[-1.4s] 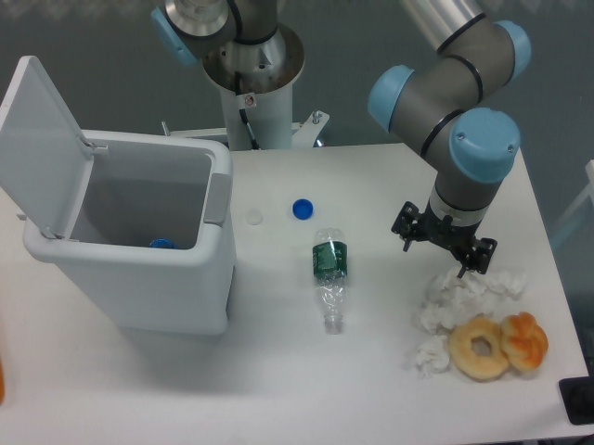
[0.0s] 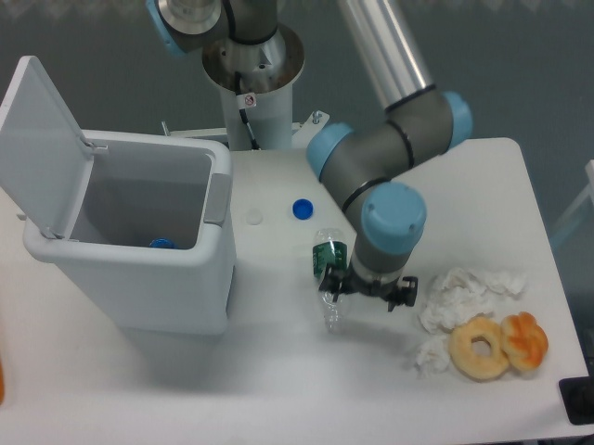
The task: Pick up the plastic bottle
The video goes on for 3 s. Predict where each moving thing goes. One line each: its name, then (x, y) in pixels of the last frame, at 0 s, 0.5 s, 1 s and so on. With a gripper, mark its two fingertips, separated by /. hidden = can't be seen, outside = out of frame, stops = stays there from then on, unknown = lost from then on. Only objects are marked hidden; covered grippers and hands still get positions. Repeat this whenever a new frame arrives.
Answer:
clear plastic bottle with green label: (330, 276) (330, 276) (330, 276) hidden hidden (336, 273) (372, 273)
gripper: (387, 309)/(336, 301) (364, 318)/(314, 314) (357, 319)/(311, 315) (355, 319)/(315, 316) (347, 319)/(319, 317) (337, 318)/(329, 317) (372, 327)/(363, 327)

